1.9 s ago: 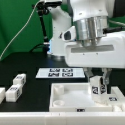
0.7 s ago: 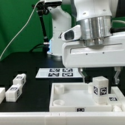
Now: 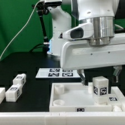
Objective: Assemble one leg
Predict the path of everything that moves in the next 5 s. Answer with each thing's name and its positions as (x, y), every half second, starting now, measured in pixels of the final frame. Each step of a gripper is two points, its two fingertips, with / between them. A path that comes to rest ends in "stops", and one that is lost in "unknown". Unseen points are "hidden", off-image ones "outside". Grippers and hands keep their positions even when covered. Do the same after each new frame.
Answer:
gripper: (88, 85)/(112, 82) (94, 84)/(105, 82) (95, 84)/(105, 83) (96, 83)/(106, 84) (99, 82)/(107, 84) (92, 82)/(112, 85) (89, 83)/(114, 83) (89, 84)/(112, 82) (95, 84)/(105, 83) (95, 83)/(106, 83) (97, 83)/(108, 84)

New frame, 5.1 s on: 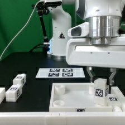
gripper: (97, 83)/(108, 84) (100, 82)/(107, 84) (99, 81)/(109, 85) (94, 82)/(116, 85) (91, 84)/(117, 84) (89, 84)/(114, 83) (92, 84)/(106, 84) (94, 84)/(104, 84) (96, 83)/(107, 84) (98, 83)/(105, 85) (94, 82)/(113, 86)

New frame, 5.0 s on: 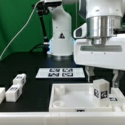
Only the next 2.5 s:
gripper: (94, 82)/(113, 86) (91, 83)/(116, 85) (88, 84)/(113, 85) (92, 85)/(106, 85) (94, 84)/(105, 85) (92, 84)/(103, 85)

